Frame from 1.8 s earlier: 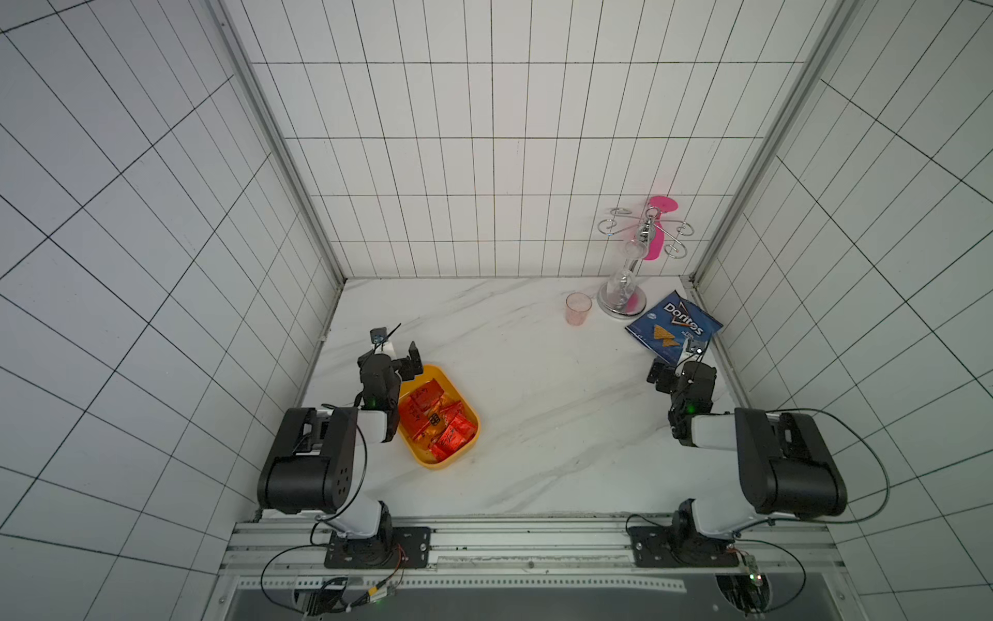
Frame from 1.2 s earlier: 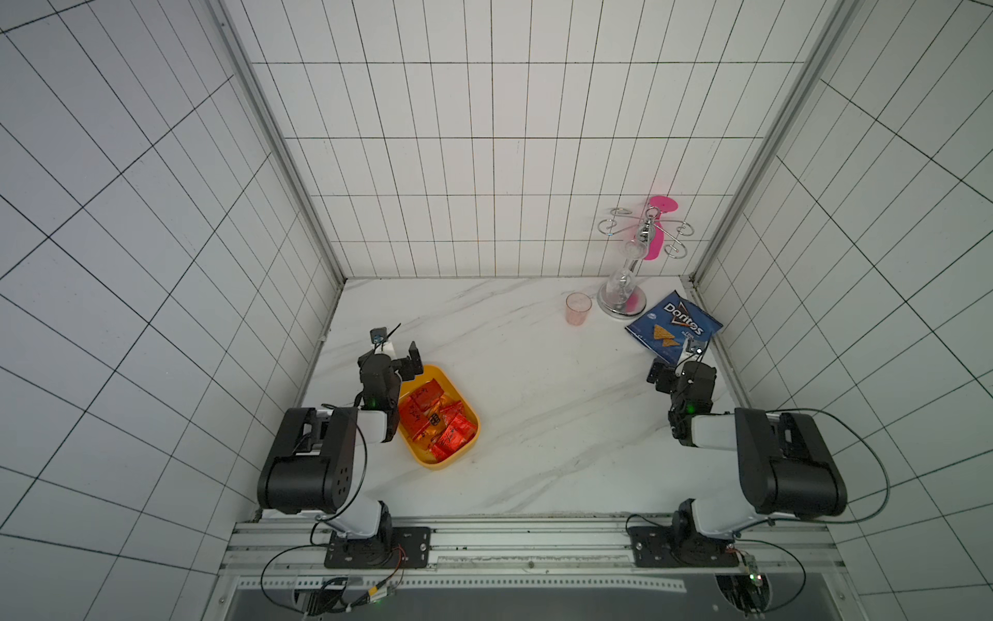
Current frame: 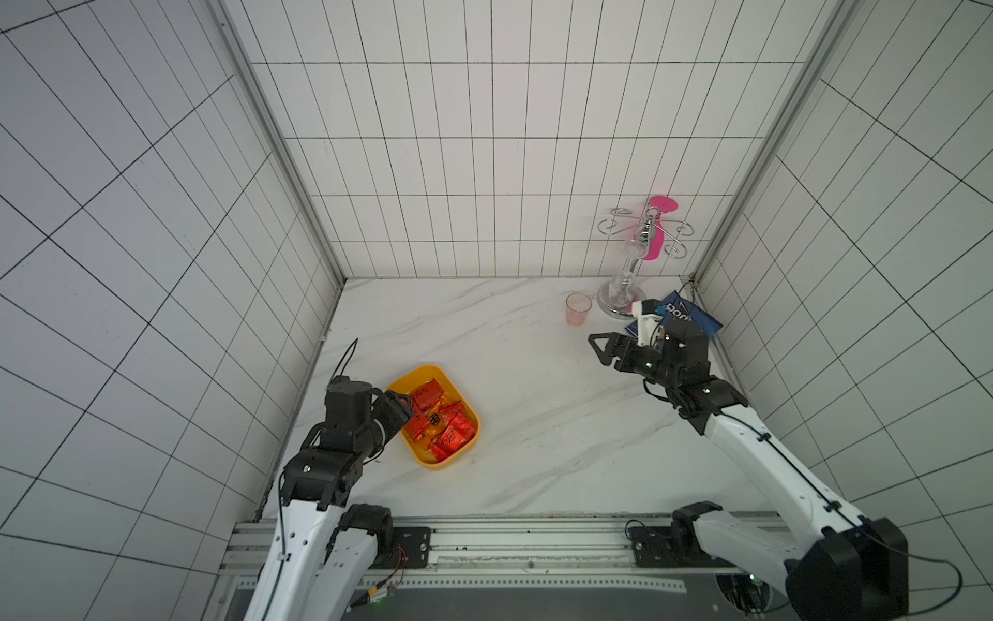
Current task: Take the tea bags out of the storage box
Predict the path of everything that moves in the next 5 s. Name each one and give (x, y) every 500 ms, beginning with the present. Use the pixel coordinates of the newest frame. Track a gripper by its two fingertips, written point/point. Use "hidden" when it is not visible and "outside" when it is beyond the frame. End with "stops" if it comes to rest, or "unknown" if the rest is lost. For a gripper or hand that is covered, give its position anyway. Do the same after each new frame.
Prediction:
yellow storage box: (431, 416) (430, 412) (433, 409) (449, 403) (467, 390) (475, 387) (473, 394) stops
red tea bag: (447, 433) (448, 428) (450, 423) (463, 421) (476, 414) (480, 414) (476, 421) (478, 422) (480, 404) (525, 350) (534, 354)
red tea bag: (453, 438) (453, 433) (455, 428) (466, 426) (477, 420) stops
red tea bag: (458, 421) (457, 414) (458, 409) (472, 408) (489, 402) (495, 404) (492, 412) stops
red tea bag: (413, 416) (412, 413) (414, 410) (430, 400) (449, 382) (460, 376) (458, 383) stops
red tea bag: (424, 397) (421, 394) (423, 390) (442, 380) (467, 366) (481, 363) (479, 371) stops
orange tea bag: (433, 422) (432, 418) (433, 414) (448, 407) (466, 395) (474, 393) (472, 399) stops
left gripper: (394, 399)/(413, 401) (403, 431)/(419, 423) (409, 442)/(424, 429) (421, 428)/(434, 419) (435, 409)/(446, 404) (442, 397)/(451, 395) stops
right gripper: (590, 335)/(605, 365) (563, 359)/(582, 382) (550, 372)/(571, 392) (537, 390)/(558, 405) (520, 403)/(543, 415) (510, 408)/(534, 419) (491, 414)/(512, 423) (485, 421)/(500, 425) (487, 406)/(496, 412) (534, 352)/(538, 357) (541, 352)/(544, 357)

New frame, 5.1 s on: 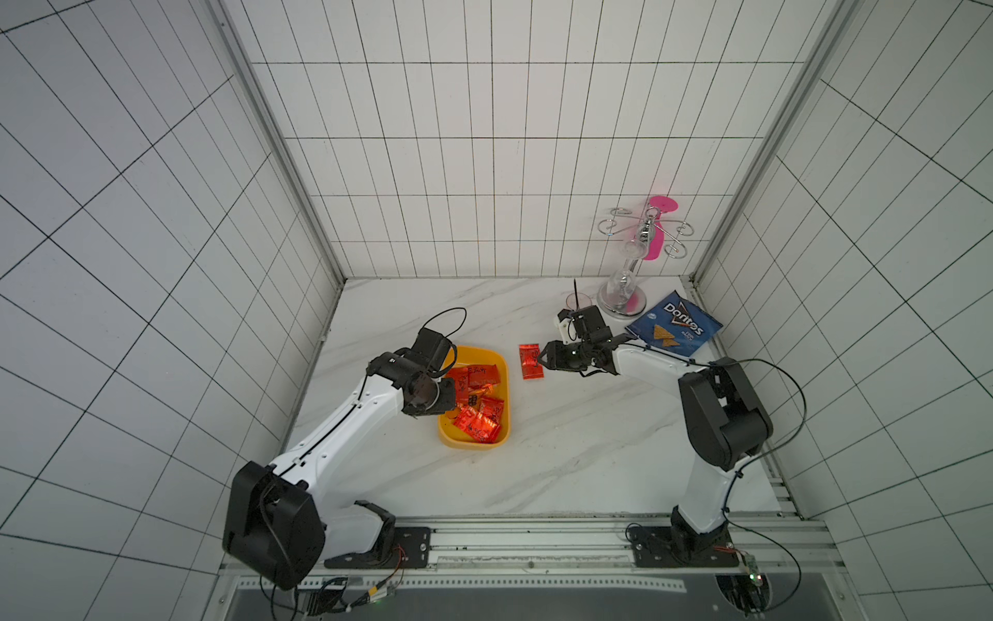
red tea bag: (475, 422) (481, 424) (482, 428) (482, 429) (492, 406) (543, 361) (565, 359) stops
right gripper: (537, 359)/(540, 363) (484, 399)/(503, 408) (476, 413)/(493, 419) (476, 417)/(486, 422) (490, 392)/(497, 397) (546, 349)/(550, 356) (571, 350)/(574, 355) (563, 358)/(572, 368) (522, 378)/(536, 387) (493, 404)/(510, 409) (496, 408)/(503, 413)

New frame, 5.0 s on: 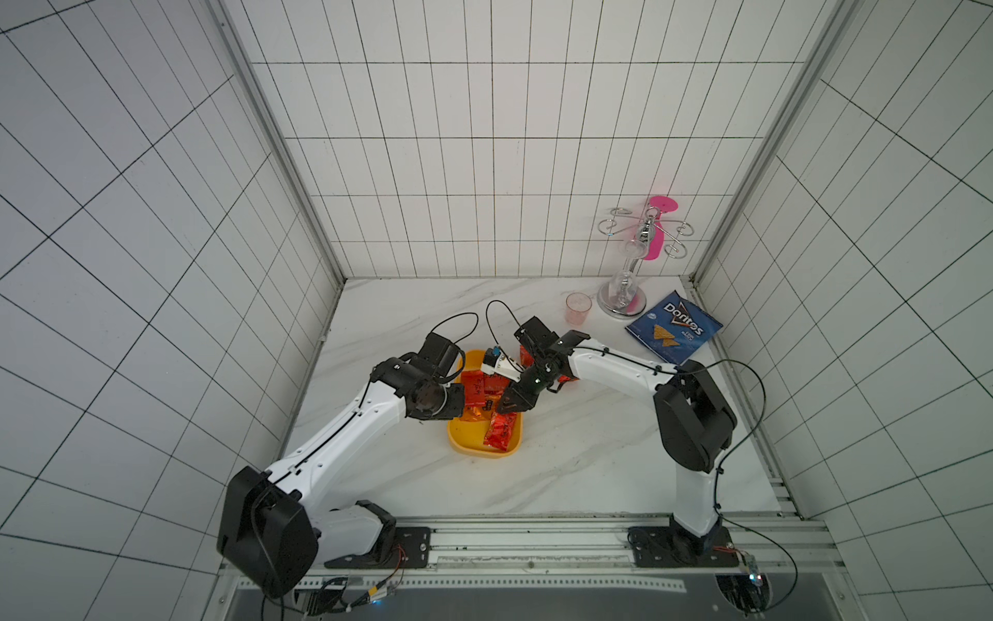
red tea bag: (501, 428) (501, 402) (566, 363) (612, 359) (607, 359) (601, 360) hidden (600, 360) (600, 360) (600, 360) hidden
red tea bag: (473, 390) (472, 390) (471, 389) (470, 388) (470, 388) (470, 388) (472, 388) (473, 388) (472, 388) (472, 387) (489, 368)
right gripper: (496, 408)/(503, 413) (505, 381)/(511, 386) (578, 356)/(581, 362) (626, 361)/(628, 367) (620, 369)/(627, 387) (626, 359)/(638, 390) (535, 368)/(552, 387) (496, 382)/(509, 396) (475, 388)/(488, 399) (473, 387)/(480, 394) (493, 371)/(498, 376)

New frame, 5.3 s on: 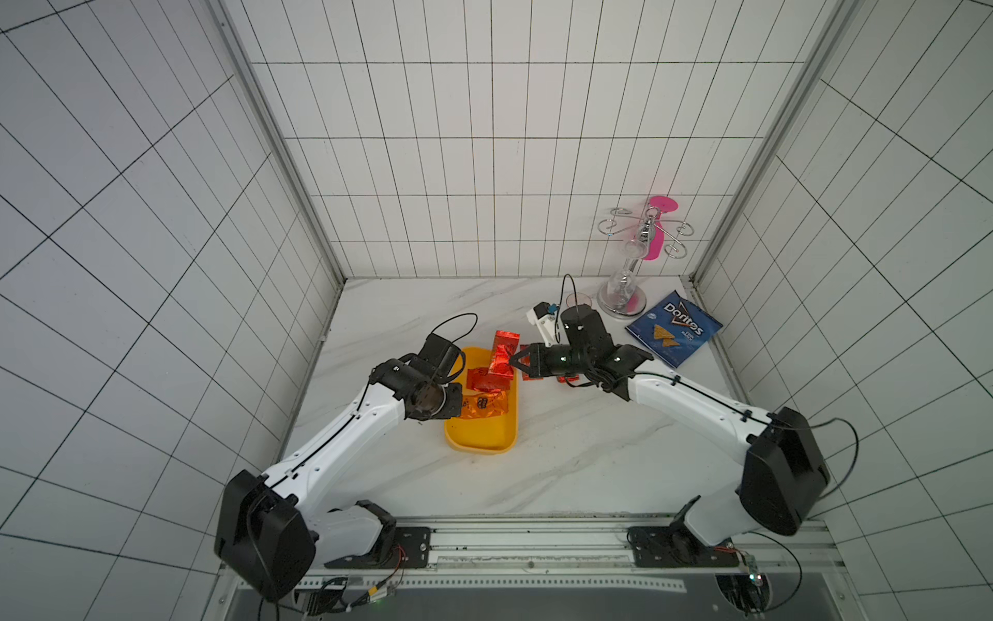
red tea bag: (503, 354) (537, 410) (536, 431) stops
red tea bag: (489, 380) (482, 376) (481, 376) (482, 376) (483, 377) (484, 378) (483, 379) (486, 365) (489, 349) hidden hidden
right gripper: (509, 359)/(514, 363) (544, 411)/(548, 416) (545, 426)/(554, 435) (529, 413)/(545, 425) (506, 393)/(525, 406) (494, 387)/(512, 401) (488, 386)/(501, 397) (492, 371)/(501, 378) (502, 357)/(508, 361) (569, 399)/(575, 400) (573, 432)/(581, 433)

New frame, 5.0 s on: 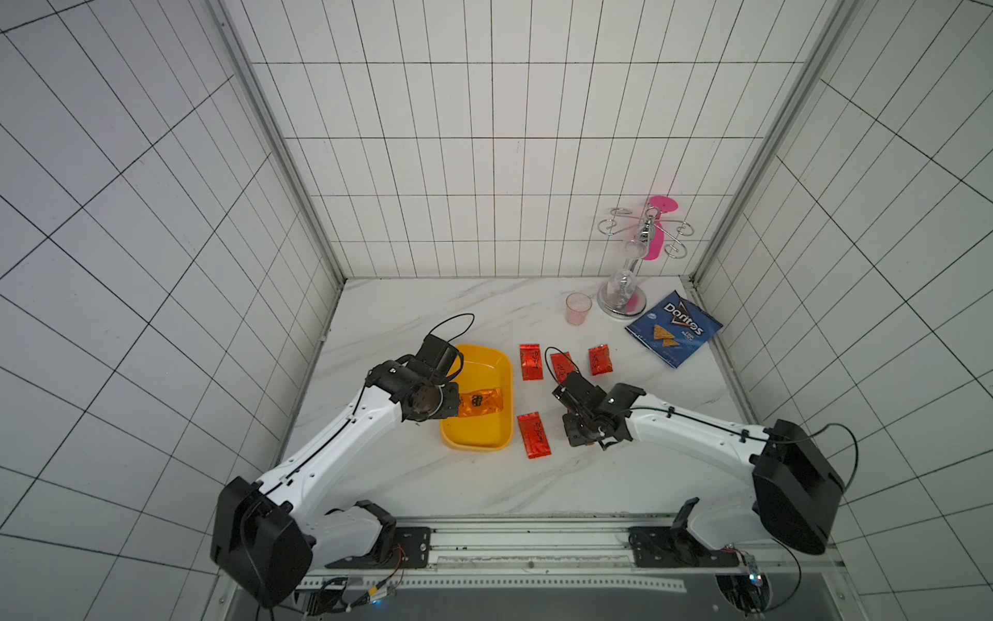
orange tea bag: (476, 402) (479, 403) (483, 405) (484, 405) (481, 405) (518, 348) (608, 393) (616, 418) stops
left gripper: (448, 405)/(458, 404) (449, 406)/(458, 404) (452, 408)/(461, 407) (452, 408)/(461, 407) (452, 408)/(461, 407) (452, 408)/(461, 407) (451, 408)/(461, 407) (450, 408)/(459, 407) (442, 398)/(458, 396) (426, 387)/(452, 384) (368, 371)/(423, 367)
right gripper: (574, 433)/(582, 433) (544, 416)/(566, 434) (481, 404)/(504, 416) (481, 405)/(498, 413) (481, 401)/(487, 405) (520, 345)/(524, 349) (606, 393)/(611, 398) (610, 408)/(618, 413) (617, 393)/(633, 404) (629, 377)/(658, 395) (662, 363)/(727, 385)

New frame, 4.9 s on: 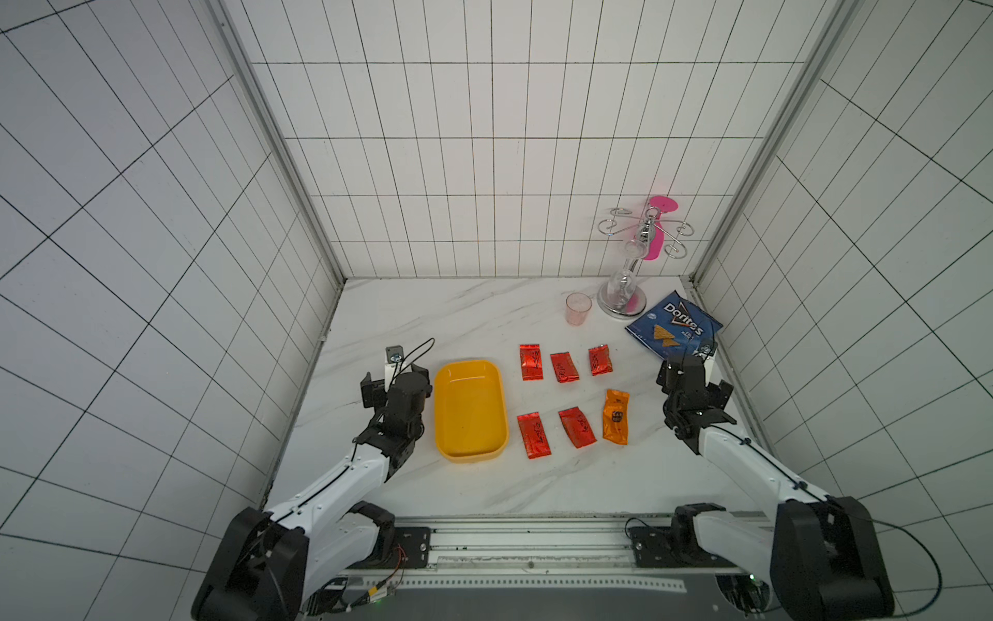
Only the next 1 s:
left gripper: (368, 373)/(425, 369) (366, 360)/(410, 351) (366, 352)/(410, 343)
right gripper: (663, 363)/(729, 387) (656, 365)/(711, 377) (653, 359)/(697, 365)

